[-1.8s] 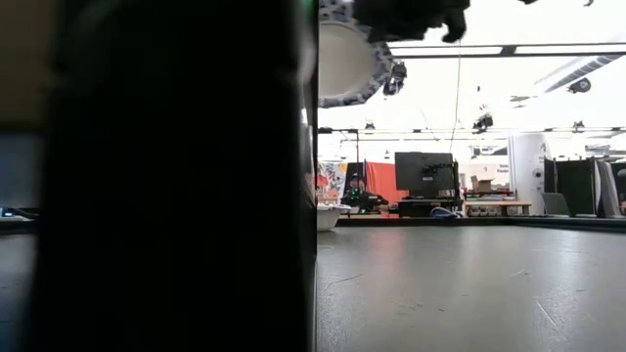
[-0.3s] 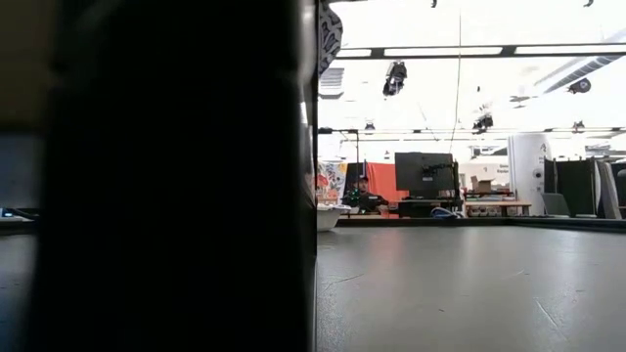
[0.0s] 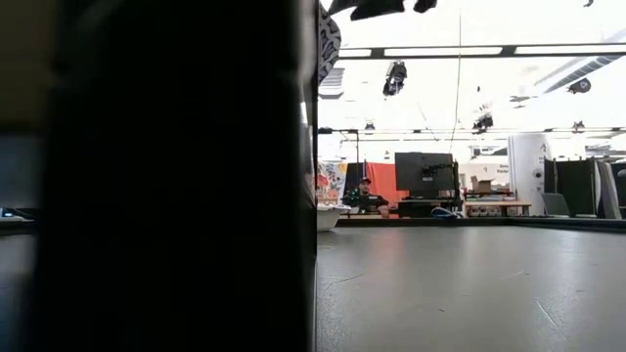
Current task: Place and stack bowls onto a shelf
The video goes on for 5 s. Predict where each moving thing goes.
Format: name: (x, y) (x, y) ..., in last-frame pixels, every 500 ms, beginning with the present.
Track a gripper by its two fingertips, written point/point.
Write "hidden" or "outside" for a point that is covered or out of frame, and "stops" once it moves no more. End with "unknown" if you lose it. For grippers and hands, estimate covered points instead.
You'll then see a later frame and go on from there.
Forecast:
blue patterned bowl: (293, 41) (311, 38) hidden hidden hidden hidden hidden hidden hidden hidden hidden
right gripper: (329, 14)/(351, 19) (402, 24)/(418, 42) (448, 44)/(463, 60) (476, 73)/(490, 88) (483, 91)/(498, 106) stops

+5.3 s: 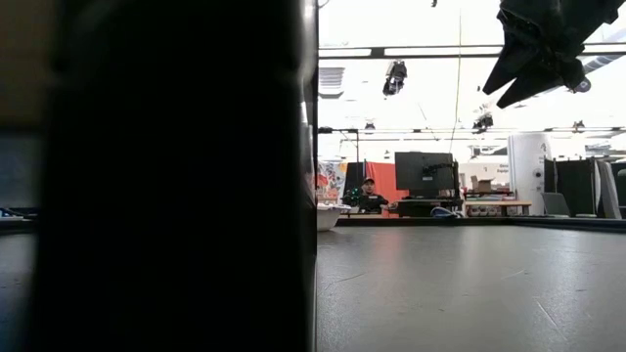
white bowl: (319, 216) (319, 216) (319, 216) (319, 216) (322, 215) (317, 181) (311, 148) hidden hidden hidden hidden

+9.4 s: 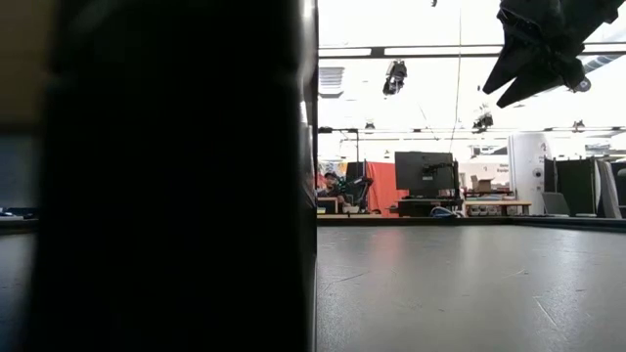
right gripper: (484, 92)/(498, 107) (484, 92)/(498, 107) (484, 92)/(498, 107) (484, 92)/(498, 107) (484, 92)/(498, 107) (491, 101)/(505, 114) (488, 71)/(489, 96) (502, 8)/(487, 38) (515, 6)/(498, 34) (507, 14)/(495, 40) (495, 31)/(491, 53)

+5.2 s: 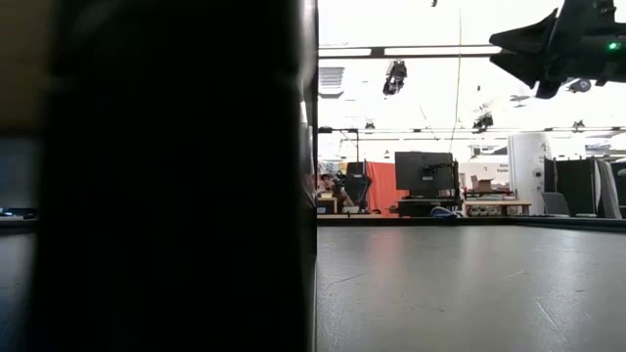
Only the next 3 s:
right gripper: (490, 39)/(490, 59) (488, 51)/(494, 67) (486, 63)/(498, 75) stops

